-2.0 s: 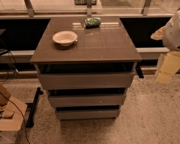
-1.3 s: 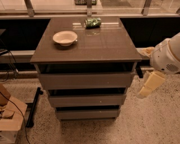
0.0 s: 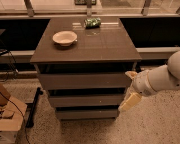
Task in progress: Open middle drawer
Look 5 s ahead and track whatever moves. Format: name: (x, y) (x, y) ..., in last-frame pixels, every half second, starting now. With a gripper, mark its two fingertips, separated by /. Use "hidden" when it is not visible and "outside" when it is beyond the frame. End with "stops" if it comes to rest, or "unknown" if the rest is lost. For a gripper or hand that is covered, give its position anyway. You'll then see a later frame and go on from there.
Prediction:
robot gripper: (120, 110)/(125, 73) (116, 113)/(121, 78) (112, 116)/(118, 83) (108, 117)/(116, 86) (105, 116)/(114, 89) (105, 115)/(115, 91) (104, 113)/(114, 92) (102, 111)/(113, 92) (102, 109)/(110, 91) (108, 110)/(110, 102) (111, 119)/(113, 110)

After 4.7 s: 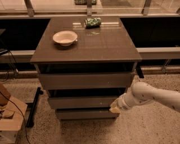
gray drawer: (87, 100) (87, 100) (87, 100) (87, 100) (87, 100) (87, 100) (87, 100) (87, 102) (87, 104) (87, 105) (87, 103)
robot gripper: (110, 110)/(111, 106) (111, 123)/(114, 111) (110, 125)/(115, 109) (107, 121)/(114, 102) (105, 116)/(113, 95) (103, 112)/(111, 92) (103, 108)/(110, 93) (107, 106)/(110, 98) (108, 108)/(109, 103) (108, 115)/(110, 106) (106, 118)/(111, 100)

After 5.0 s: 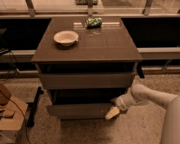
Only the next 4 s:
gray drawer: (87, 103) (87, 103) (87, 103) (87, 104) (87, 105) (87, 106) (87, 106) (87, 107) (87, 109)
robot gripper: (106, 118)/(111, 100) (107, 120)/(113, 99) (107, 117)/(114, 100) (108, 114)/(113, 102) (107, 115)/(112, 104) (107, 115)/(110, 106) (107, 124)/(110, 106) (109, 129)/(112, 108) (109, 128)/(111, 114)

